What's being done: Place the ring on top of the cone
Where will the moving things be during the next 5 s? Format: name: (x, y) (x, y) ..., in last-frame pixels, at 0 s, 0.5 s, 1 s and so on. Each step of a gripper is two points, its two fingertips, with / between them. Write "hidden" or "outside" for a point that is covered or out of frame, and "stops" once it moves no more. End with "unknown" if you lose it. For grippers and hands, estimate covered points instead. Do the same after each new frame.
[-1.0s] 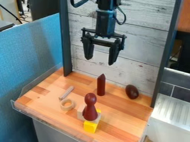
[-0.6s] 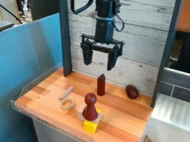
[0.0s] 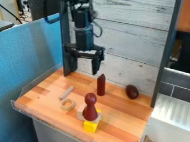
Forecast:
light wooden ring: (67, 105) (67, 105) (67, 105) (67, 105) (67, 105) (67, 105) (66, 105) (65, 101) (64, 79) (77, 79) (87, 89)
black robot gripper: (72, 70)/(94, 75) (64, 75)/(84, 79) (58, 87)/(77, 91) (58, 95)/(75, 99) (57, 97)/(74, 102) (57, 102)/(74, 106) (57, 104)/(73, 108) (57, 99)/(72, 103) (55, 78)/(72, 82) (68, 78)/(85, 82) (78, 87)/(95, 94)

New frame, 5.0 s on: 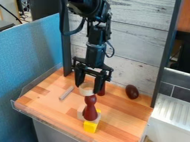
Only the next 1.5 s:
light wooden ring: (87, 89) (88, 93) (90, 98) (90, 105)
black robot gripper: (78, 87)/(95, 94) (79, 91)/(95, 98) (81, 93)/(98, 101) (81, 92)/(100, 100)

